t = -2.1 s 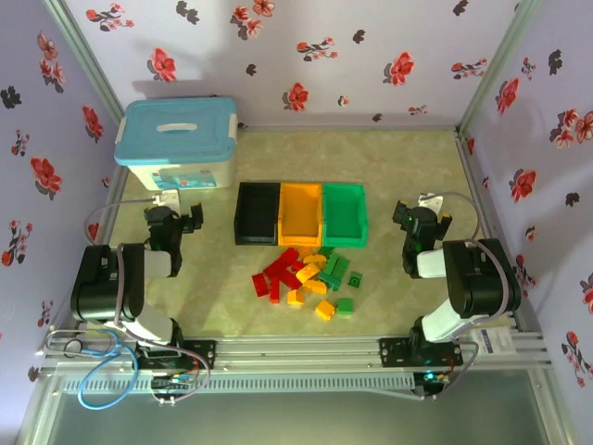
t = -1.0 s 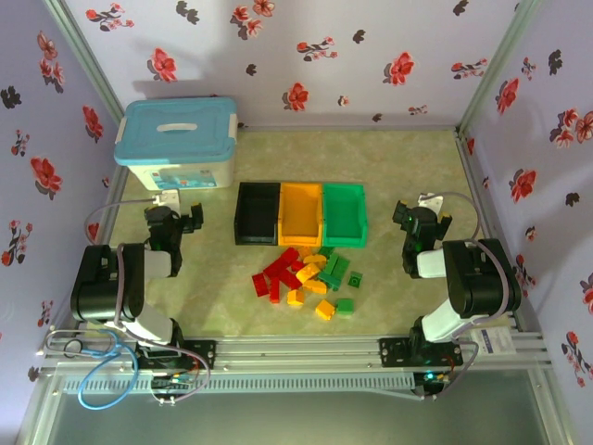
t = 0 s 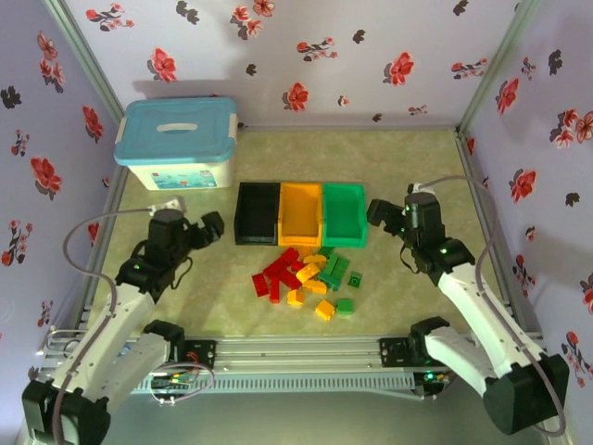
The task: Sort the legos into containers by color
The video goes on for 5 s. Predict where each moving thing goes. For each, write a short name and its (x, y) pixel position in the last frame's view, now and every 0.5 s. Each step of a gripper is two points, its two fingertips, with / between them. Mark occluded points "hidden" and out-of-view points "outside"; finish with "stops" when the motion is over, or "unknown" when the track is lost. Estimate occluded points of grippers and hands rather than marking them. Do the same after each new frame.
red rectangular brick: (260, 285) (260, 285) hidden hidden hidden hidden hidden hidden (259, 216) stops
robot's left gripper: (185, 229)/(215, 217) (234, 268)/(261, 267) (247, 285)/(269, 283) (250, 288)/(268, 286) (250, 287)/(267, 285) (252, 285)/(262, 285) (255, 259)/(265, 258) (249, 215)/(259, 214) (246, 206)/(269, 205) (226, 218)/(249, 215) (234, 245)/(256, 243)
robot's right gripper: (377, 205)/(408, 216) (366, 227)/(399, 234) (362, 232)/(394, 238) (361, 233)/(393, 239) (361, 233)/(393, 239) (359, 232)/(391, 238) (357, 233)/(388, 239) (352, 242)/(383, 246) (358, 250)/(388, 253) (359, 245)/(386, 248) (351, 233)/(379, 236)

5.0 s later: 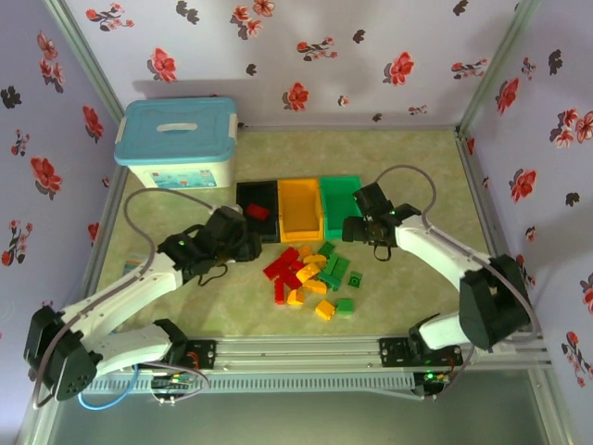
narrow red brick: (279, 291) (279, 291) (278, 289) (275, 276) (269, 256) (255, 215) (259, 223) stops
robot's left gripper: (234, 244)/(255, 243) (261, 275)/(280, 277) (271, 285)/(286, 286) (273, 287)/(281, 288) (264, 245)/(272, 244) (246, 202)/(253, 201) (236, 196)/(261, 192) (214, 229)/(238, 223) (199, 242)/(221, 232) (195, 243)/(217, 234) (193, 245)/(215, 235)
robot's right gripper: (351, 233)/(379, 236) (348, 231)/(378, 234) (350, 235)/(379, 239) (352, 237)/(381, 240) (353, 237)/(382, 241) (357, 238)/(386, 242) (345, 245)/(374, 246) (294, 258)/(320, 249) (259, 278)/(282, 265) (248, 288)/(270, 275) (250, 280)/(271, 269)

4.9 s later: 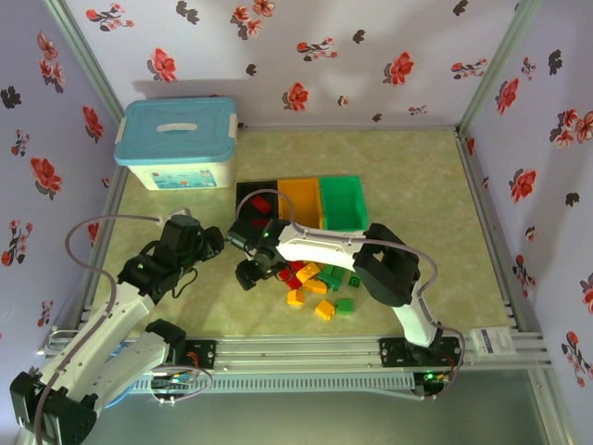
long red brick: hidden (264, 270) (261, 271) (257, 269) (256, 253) (255, 237) (254, 223) stops
red rectangular brick: (289, 279) (289, 279) (289, 279) (289, 279) (289, 279) (289, 279) (289, 279) (289, 279) (289, 279) (284, 277) (277, 273)
robot's left gripper: (193, 244)/(215, 235) (192, 245)/(214, 235) (191, 246)/(214, 236) (191, 247)/(214, 237) (191, 247)/(213, 237) (187, 248)/(209, 238) (204, 251)/(227, 245) (250, 262)/(270, 262) (272, 266)/(286, 267) (270, 268)/(280, 267) (249, 261)/(271, 259)
robot's right gripper: (249, 282)/(269, 270) (250, 274)/(275, 264) (247, 274)/(269, 266) (246, 276)/(265, 268) (243, 249)/(263, 240) (240, 210)/(266, 200) (255, 207)/(287, 193) (297, 211)/(331, 203) (307, 219)/(341, 212) stops

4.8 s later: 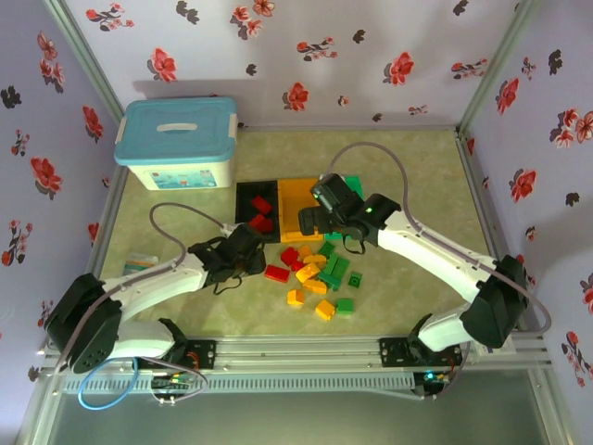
red rectangular brick: (277, 273) hidden hidden hidden hidden hidden hidden hidden (254, 214) stops
robot's left gripper: (246, 262)/(259, 260) (266, 266)/(289, 269) (267, 268)/(291, 272) (265, 268)/(291, 274) (263, 268)/(289, 273) (269, 270)/(289, 273) (264, 260)/(282, 262) (238, 229)/(256, 227) (237, 198)/(266, 196) (228, 206)/(257, 202) (214, 247)/(241, 241)
robot's right gripper: (309, 219)/(343, 214) (309, 222)/(344, 217) (311, 222)/(345, 217) (311, 224)/(345, 219) (313, 228)/(347, 223) (313, 229)/(348, 224) (321, 222)/(356, 220) (326, 225)/(361, 223) (324, 227)/(359, 225) (313, 248)/(344, 239) (285, 266)/(312, 250)

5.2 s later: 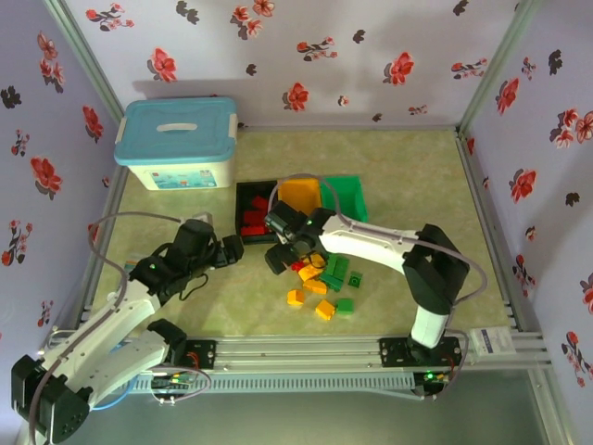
red square brick: hidden (289, 256) hidden hidden hidden (263, 214) stops
robot's left gripper: (210, 250)/(237, 243) (207, 255)/(234, 248) (207, 257)/(234, 250) (209, 256)/(236, 250) (211, 252)/(237, 247) (218, 254)/(245, 252) (251, 256)/(273, 259) (280, 259)/(295, 261) (285, 260)/(299, 262) (282, 261)/(295, 262) (253, 256)/(267, 254)
robot's right gripper: (277, 263)/(302, 247) (275, 263)/(296, 248) (280, 262)/(293, 252) (280, 261)/(291, 253) (257, 215)/(270, 208) (250, 208)/(278, 193) (295, 203)/(328, 194) (327, 213)/(362, 210) (334, 216)/(369, 215) (338, 213)/(373, 213) (340, 215)/(375, 215)

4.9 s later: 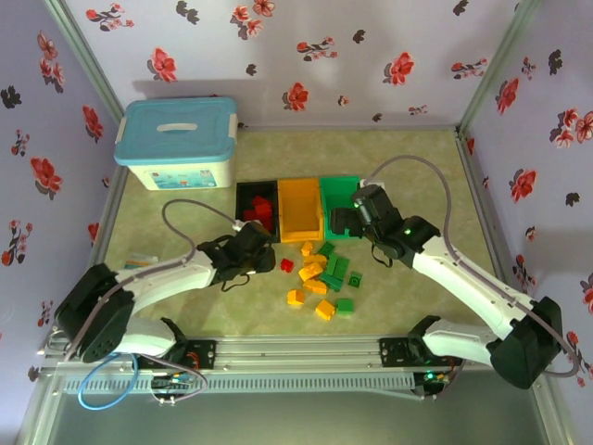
small red brick: (286, 265) hidden hidden hidden hidden hidden (247, 208) hidden hidden (250, 209) (250, 209)
long green brick: (341, 268) (341, 268) (341, 268) (341, 268) (341, 268) (341, 268) (341, 268) hidden hidden (354, 273) (354, 273)
robot's left gripper: (257, 258)/(270, 257) (276, 257)/(296, 259) (282, 259)/(300, 263) (279, 262)/(296, 266) (281, 263)/(294, 266) (275, 252)/(285, 253) (239, 203)/(254, 200) (235, 202)/(263, 198) (223, 222)/(251, 217) (225, 231)/(253, 225) (252, 241)/(280, 244)
robot's right gripper: (340, 215)/(375, 215) (339, 216)/(374, 216) (342, 219)/(377, 219) (342, 219)/(377, 219) (343, 219)/(378, 220) (345, 232)/(379, 232) (341, 246)/(371, 246) (321, 279)/(348, 272) (307, 275)/(334, 264) (334, 267)/(360, 257) (345, 260)/(373, 253)

